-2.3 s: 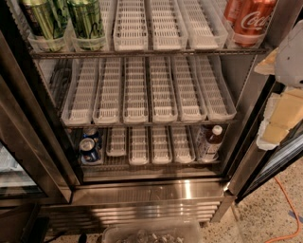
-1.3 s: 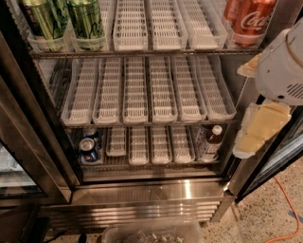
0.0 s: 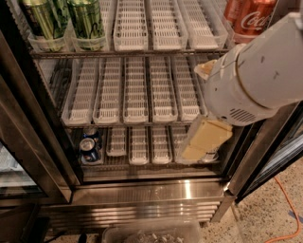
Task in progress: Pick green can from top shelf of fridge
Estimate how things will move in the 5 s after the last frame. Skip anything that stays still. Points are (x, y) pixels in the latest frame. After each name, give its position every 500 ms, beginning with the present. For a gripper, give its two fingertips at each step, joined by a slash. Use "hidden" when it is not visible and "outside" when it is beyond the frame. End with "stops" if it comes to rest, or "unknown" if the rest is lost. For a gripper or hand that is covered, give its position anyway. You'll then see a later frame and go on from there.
robot gripper: (182, 160)/(195, 69) (145, 146)/(168, 47) (133, 141)/(159, 39) (132, 141)/(159, 39) (133, 141)/(159, 39) (133, 141)/(159, 39) (121, 137)/(149, 38) (104, 131)/(133, 36) (87, 125)/(118, 34) (69, 124)/(109, 34) (57, 119)/(108, 34)

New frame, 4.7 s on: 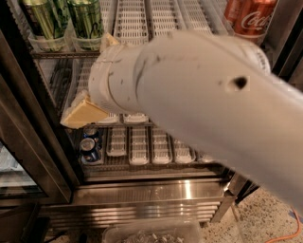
robot gripper: (63, 123)/(106, 34) (58, 113)/(115, 32) (61, 94)/(135, 25) (55, 83)/(137, 26) (47, 74)/(136, 28) (43, 65)/(136, 29) (46, 60)/(139, 26) (45, 51)/(136, 21) (38, 42)/(128, 13) (38, 33)/(116, 6) (41, 28)/(112, 4)

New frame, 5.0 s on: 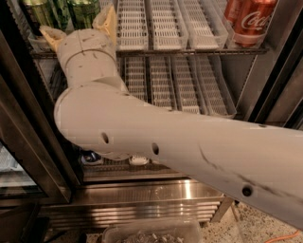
robot gripper: (41, 28)/(112, 4) (44, 28)/(112, 5) (48, 26)/(110, 6) (52, 23)/(107, 7) (54, 19)/(107, 5) (56, 18)/(108, 4) (57, 18)/(108, 4) (60, 16)/(106, 6) (63, 15)/(103, 8) stops

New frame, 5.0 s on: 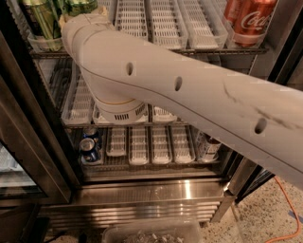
green can: (85, 22) (83, 15) (82, 8) (91, 5) (104, 7) (124, 20) (143, 32) (147, 47) (151, 61) (147, 33) (143, 20)
robot gripper: (62, 15)/(102, 7) (59, 8)/(100, 2) (57, 1)/(98, 0) (65, 0)/(107, 0) (77, 0)/(120, 0) (98, 16)/(134, 11) (119, 31)/(148, 21) (125, 47)/(146, 36) (130, 64)/(144, 51) (127, 33)/(139, 24) (123, 17)/(134, 10)

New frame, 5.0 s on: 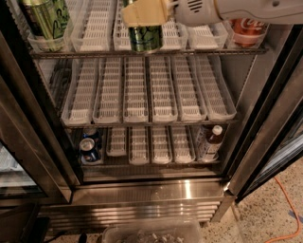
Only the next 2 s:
green can: (143, 20) (139, 23) (130, 34) (120, 61) (107, 72)
robot gripper: (123, 17)/(134, 10) (119, 22)/(130, 14) (111, 38)/(121, 28) (101, 67)/(111, 54) (87, 81)/(97, 67)

